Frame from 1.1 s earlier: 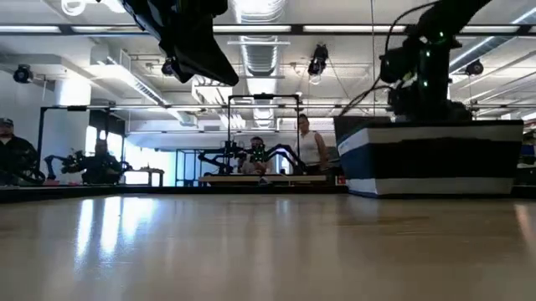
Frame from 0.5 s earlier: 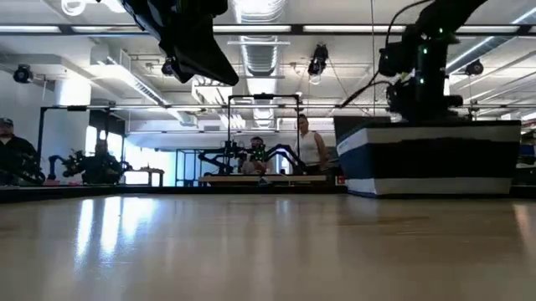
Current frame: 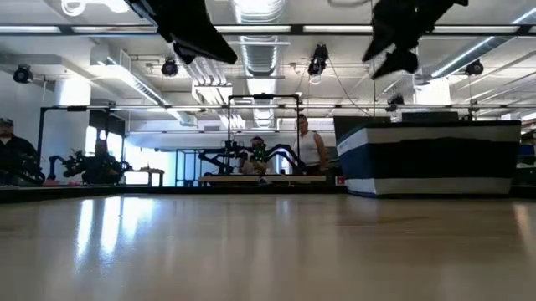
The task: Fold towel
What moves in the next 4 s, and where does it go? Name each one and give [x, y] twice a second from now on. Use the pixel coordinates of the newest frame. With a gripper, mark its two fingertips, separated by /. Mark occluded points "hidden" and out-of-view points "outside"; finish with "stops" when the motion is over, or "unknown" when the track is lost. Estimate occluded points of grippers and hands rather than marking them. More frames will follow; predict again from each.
left gripper: [235, 61]/[188, 64] [210, 64]/[162, 75] [184, 68]/[137, 87] [175, 81]/[129, 104] [158, 94]/[118, 121] [144, 99]/[106, 129] [141, 92]/[105, 129] [143, 100]/[105, 130] [143, 110]/[106, 133]
right gripper: [363, 61]/[372, 79] [386, 71]/[410, 100] [410, 81]/[449, 121] [410, 87]/[451, 124] [409, 90]/[450, 126] [409, 92]/[450, 127] [409, 91]/[450, 127] [416, 82]/[446, 124] [416, 82]/[446, 123]

